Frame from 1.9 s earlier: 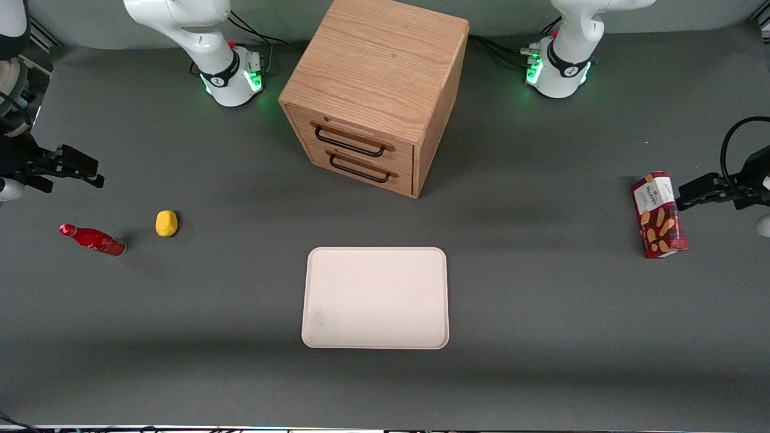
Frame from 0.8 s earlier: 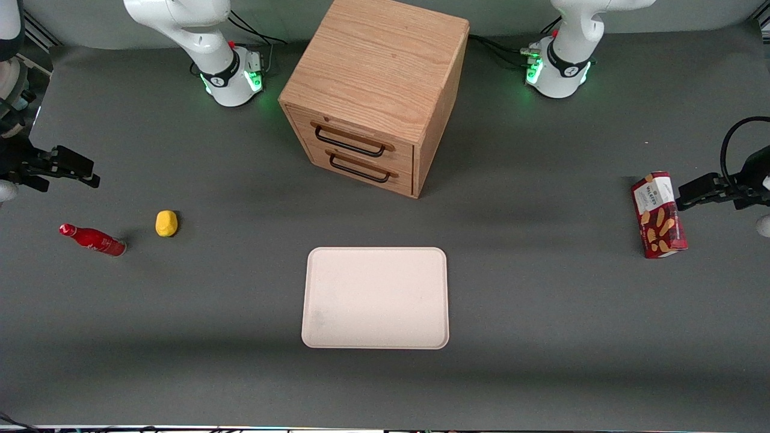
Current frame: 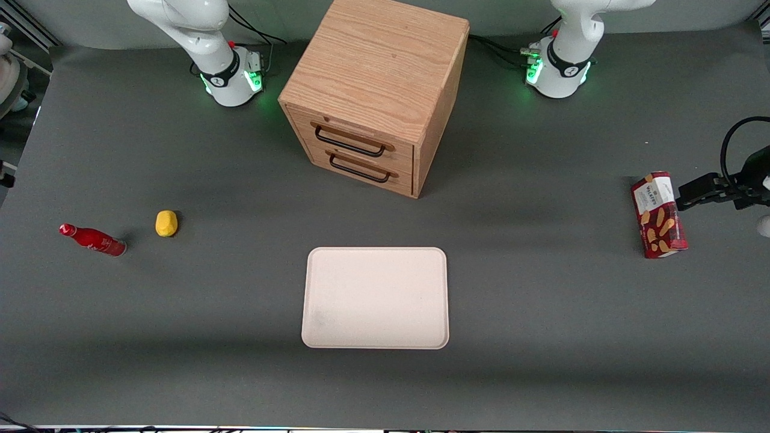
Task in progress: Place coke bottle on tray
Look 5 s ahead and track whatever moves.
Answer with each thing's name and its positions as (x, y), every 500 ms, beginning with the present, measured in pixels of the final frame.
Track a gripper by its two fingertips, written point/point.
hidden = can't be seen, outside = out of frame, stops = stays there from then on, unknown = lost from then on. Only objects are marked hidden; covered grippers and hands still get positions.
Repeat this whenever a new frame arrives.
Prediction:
red coke bottle: (94, 239) (94, 239) (94, 239) (94, 239) (94, 239) (94, 239) (94, 239) (94, 239) (94, 239) (70, 237) (34, 224)
gripper: outside/(14, 184) outside outside (1, 222)/(40, 214) (27, 228)/(64, 220) (43, 233)/(77, 225) (55, 237)/(88, 230) (59, 238)/(88, 232) (71, 238)/(82, 235) (48, 238)/(60, 234) outside/(10, 218)

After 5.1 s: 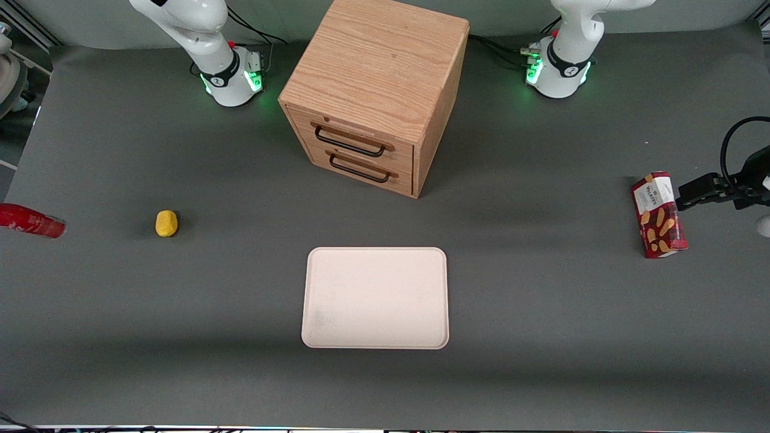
red coke bottle: (23, 219) (3, 207) (43, 208) (114, 204) (194, 203) (247, 228) (299, 254) (311, 290) (320, 295) stops
gripper: outside outside outside/(16, 197) (78, 197)/(95, 192) (175, 193)/(192, 190) (246, 207)/(262, 207) (278, 245)/(293, 245) (292, 283)/(306, 284) (304, 292)/(316, 293) stops

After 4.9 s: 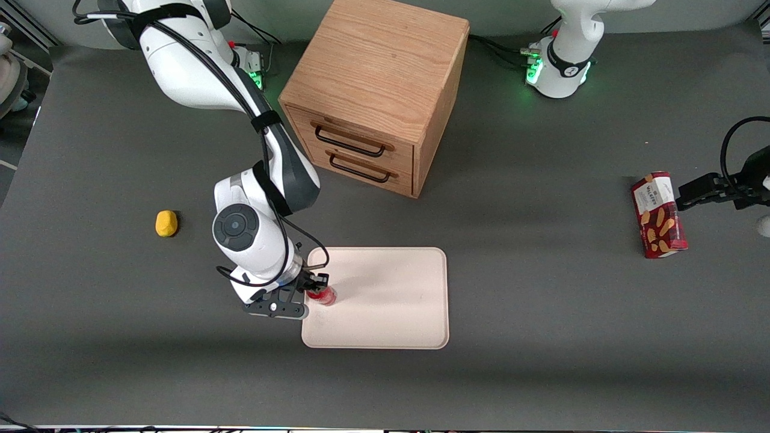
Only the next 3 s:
gripper: (303, 290)/(317, 291) (290, 287)/(326, 290) (271, 258)/(310, 261) (232, 208)/(277, 210) (159, 180)/(205, 182) (62, 178)/(107, 173) (54, 171)/(98, 166)

